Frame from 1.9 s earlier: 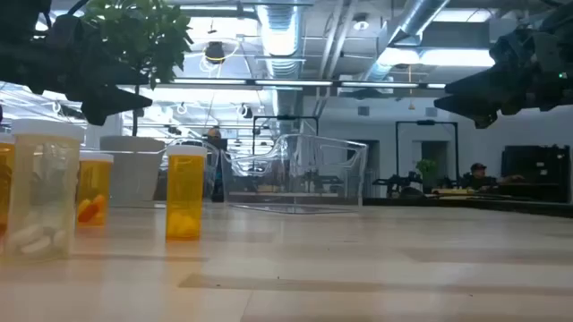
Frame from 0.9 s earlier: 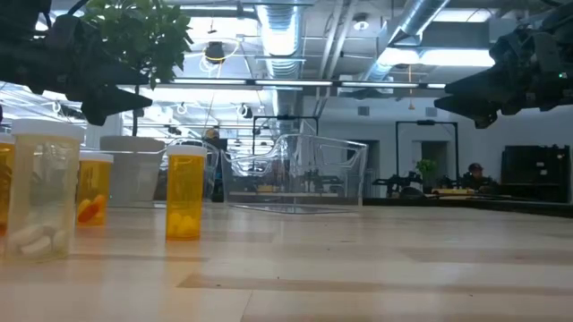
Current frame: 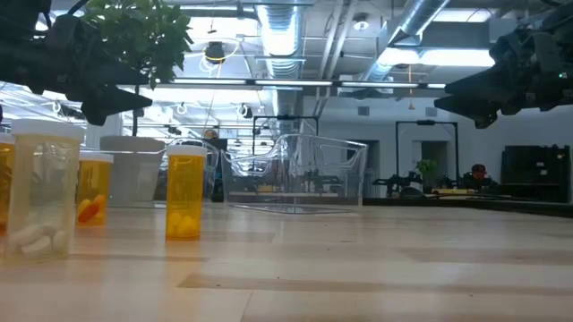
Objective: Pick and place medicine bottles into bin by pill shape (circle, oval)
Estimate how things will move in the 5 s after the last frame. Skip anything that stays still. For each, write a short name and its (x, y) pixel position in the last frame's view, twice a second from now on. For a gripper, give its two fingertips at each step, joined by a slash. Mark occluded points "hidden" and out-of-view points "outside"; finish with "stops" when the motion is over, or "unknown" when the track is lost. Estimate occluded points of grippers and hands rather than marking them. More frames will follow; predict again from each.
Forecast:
robot's left gripper: (151, 105)/(148, 86) (151, 104)/(149, 83) (153, 99)/(150, 79) (156, 39)/(149, 9) (182, 32)/(175, 1) (134, 96)/(115, 65) (53, 98)/(12, 53) (61, 106)/(9, 66) (41, 150)/outside (34, 148)/outside (50, 144)/outside
robot's right gripper: (445, 93)/(436, 105) (444, 89)/(437, 107) (444, 89)/(437, 107) (449, 42)/(439, 62) (454, 26)/(444, 46) (452, 39)/(442, 59) (452, 43)/(442, 62) (451, 52)/(442, 71) (451, 57)/(442, 75) (451, 57)/(442, 75) (451, 64)/(443, 82)

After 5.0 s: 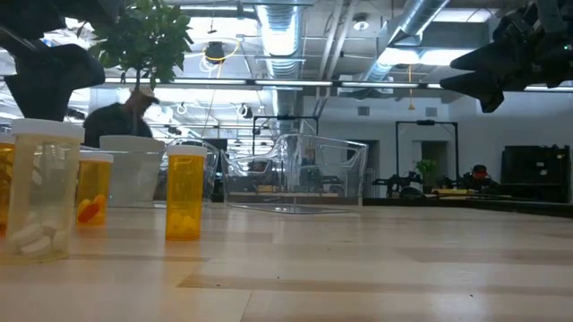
amber pill bottle with white cap: (2, 184) (2, 184) (2, 184) (2, 184) (4, 178) (27, 145) (107, 109) (172, 89) (183, 130) hidden hidden
robot's left gripper: (50, 144)/outside (31, 170)/outside (39, 160)/outside (36, 173)/outside (32, 171)/outside (46, 121)/(3, 112) (140, 62)/(135, 54) (170, 87)/(184, 87) (178, 128)/(194, 130) (171, 141)/(188, 143) (170, 167)/(189, 167)
robot's right gripper: (451, 64)/(443, 82) (451, 65)/(443, 82) (451, 65)/(443, 82) (451, 67)/(443, 84) (451, 67)/(443, 85) (452, 70)/(444, 87) (452, 73)/(444, 90) (453, 80)/(445, 96) (453, 84)/(446, 99) stops

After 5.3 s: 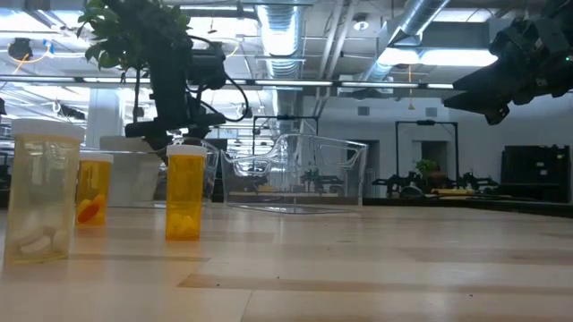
robot's left gripper: (174, 171)/(193, 170) (176, 186)/(195, 185) (178, 184)/(203, 183) (176, 162)/(203, 157) (153, 118)/(177, 103) (155, 81)/(164, 43) (106, 141)/(89, 119) (109, 158)/(82, 151) (114, 159)/(86, 153) (108, 177)/(74, 177) (110, 168)/(81, 165)

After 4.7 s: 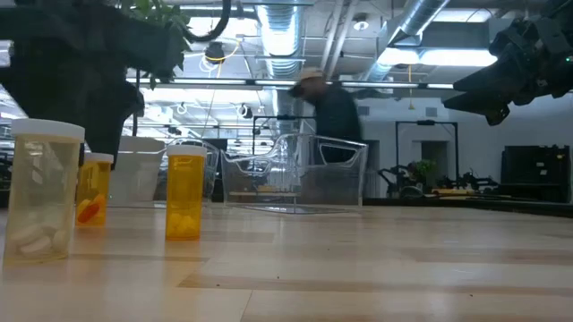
amber bottle with orange oval pills: (92, 189) (92, 189) (92, 189) (93, 189) (95, 189) (104, 177) (131, 153) (163, 127) (182, 111) hidden hidden
robot's left gripper: (110, 171)/(77, 169) (110, 168)/(84, 165) (109, 170)/(85, 168) (102, 170)/(86, 168) (101, 170)/(89, 169) (109, 159)/(98, 157) (134, 112)/(132, 108) (176, 80)/(182, 80) (183, 120)/(191, 121) (172, 157)/(181, 158) (175, 172)/(184, 172)

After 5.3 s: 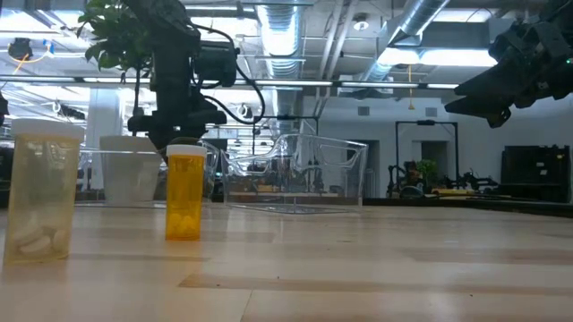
robot's left gripper: (175, 172)/(185, 173) (175, 172)/(185, 173) (172, 173)/(182, 173) (173, 176)/(183, 177) (173, 176)/(184, 177) (170, 175)/(191, 176) (165, 150)/(186, 147) (156, 99)/(174, 81) (84, 81)/(92, 50) outside outside

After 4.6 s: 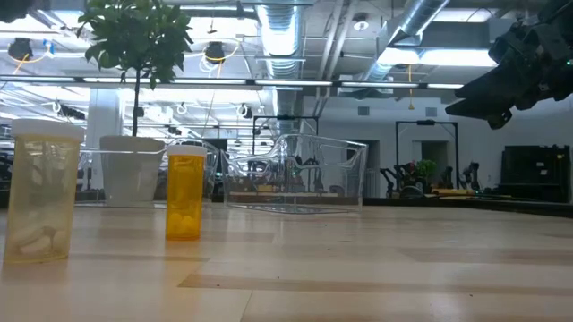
wide amber pill bottle: hidden hidden hidden hidden hidden hidden hidden hidden (158, 111) (156, 128) (152, 150)
robot's left gripper: outside outside outside outside outside outside outside (116, 82)/(122, 78) (153, 94)/(163, 96) (146, 124)/(157, 128) (138, 151)/(152, 152)

